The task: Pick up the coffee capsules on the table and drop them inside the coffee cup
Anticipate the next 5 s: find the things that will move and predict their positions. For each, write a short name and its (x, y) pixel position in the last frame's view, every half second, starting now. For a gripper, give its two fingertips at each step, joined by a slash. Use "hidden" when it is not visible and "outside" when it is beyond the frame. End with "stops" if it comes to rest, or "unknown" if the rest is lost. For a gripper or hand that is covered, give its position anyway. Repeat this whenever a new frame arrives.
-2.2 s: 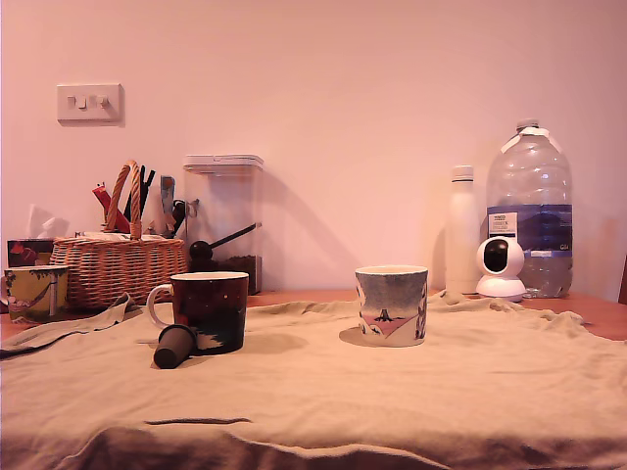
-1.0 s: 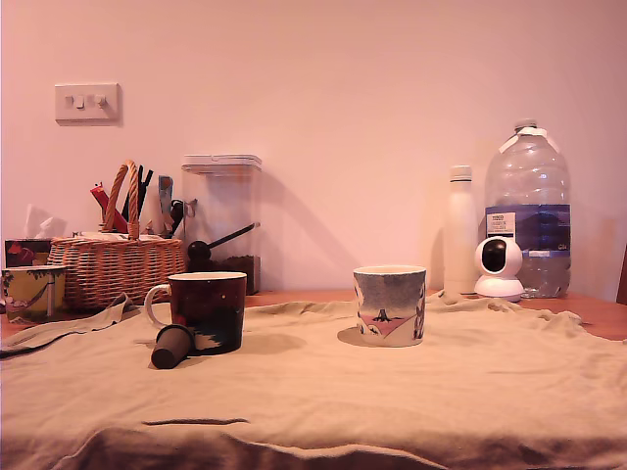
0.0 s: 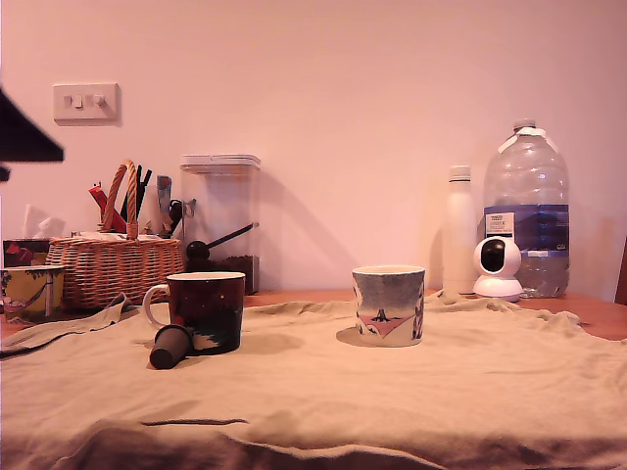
dark brown coffee capsule: (172, 347) (172, 347) (172, 347) (172, 347) (172, 347) (172, 347) (183, 344) (196, 341) (244, 263) (227, 240) (204, 242)
gripper: outside/(51, 154) (46, 212)/(96, 197) (85, 281)/(133, 270) (87, 305)/(135, 295) (124, 321)/(170, 314) (154, 350)/(198, 345) (165, 353)/(191, 350) (181, 352)/(201, 349) (240, 296)/(255, 291) (224, 208)/(240, 203) (199, 246)/(216, 241)

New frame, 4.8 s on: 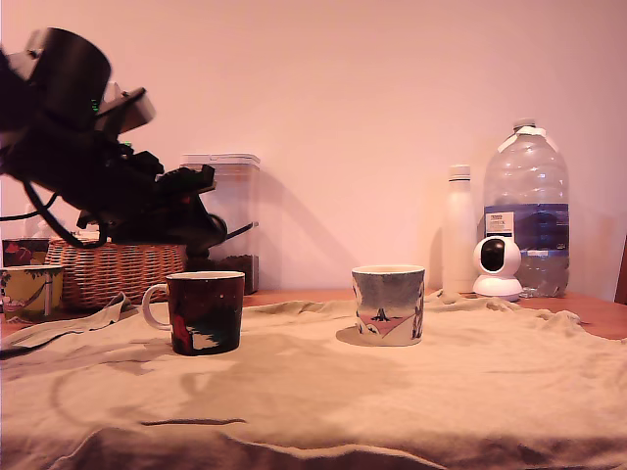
dark brown coffee capsule: (207, 235) (201, 252) (200, 257) hidden hidden hidden hidden hidden hidden hidden hidden
gripper: (200, 238)/(217, 233) (191, 259)/(209, 255) (191, 259)/(209, 255) (187, 265)/(208, 260) (174, 270)/(220, 261) (182, 196)/(198, 192) (167, 189)/(168, 189) (164, 188)/(164, 188) (182, 167)/(182, 167) (187, 208)/(187, 208) (245, 220)/(245, 220)

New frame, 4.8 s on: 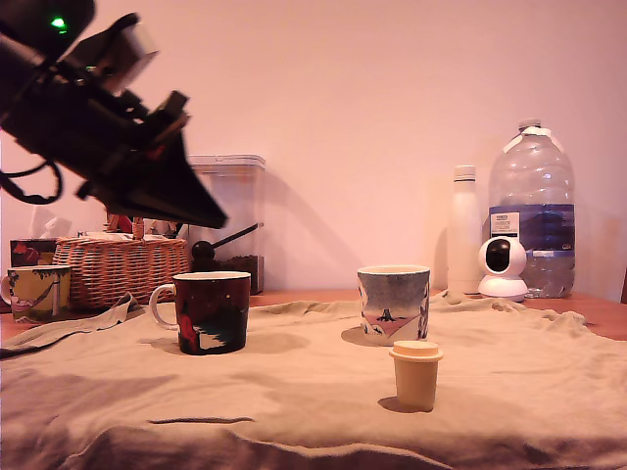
gripper: (216, 220)/(216, 220) (249, 227)/(250, 227) (199, 234)/(200, 234) (200, 246)/(200, 246) (229, 274)/(246, 267) (267, 302)/(303, 299) (279, 349)/(318, 352) (338, 363)/(383, 367) (371, 373)/(419, 378) (391, 385)/(441, 390) (395, 386)/(437, 391)

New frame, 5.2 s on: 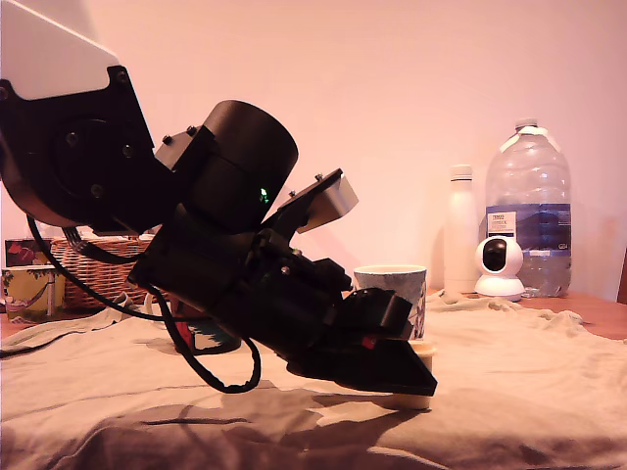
cream coffee capsule: (412, 374) (418, 356) (408, 294) (397, 232) (370, 210) (380, 221) (387, 240) (386, 243) hidden hidden hidden
gripper: (404, 382)/(430, 384) (412, 365)/(434, 367) (400, 315)/(421, 314) (396, 235)/(414, 232) (366, 210)/(383, 206) (378, 215)/(394, 211) (383, 248)/(399, 244) (382, 251)/(398, 248) (376, 253)/(404, 247) (377, 262)/(394, 258) (360, 168)/(360, 168)

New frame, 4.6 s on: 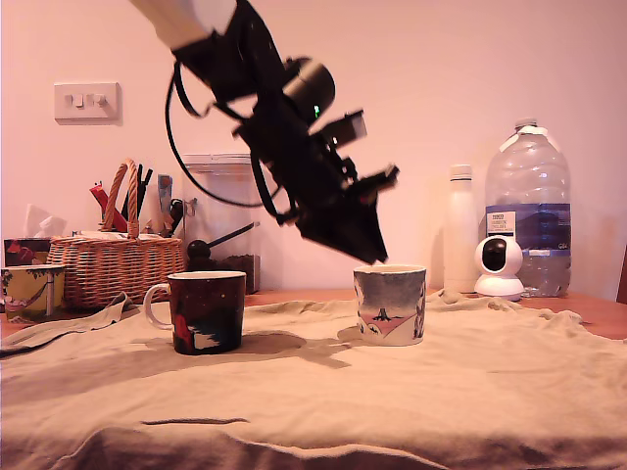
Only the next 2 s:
gripper: (377, 263)/(389, 261) (348, 145)/(348, 145) (270, 70)/(271, 70) (189, 118)/(189, 118) (83, 172)/(83, 172)

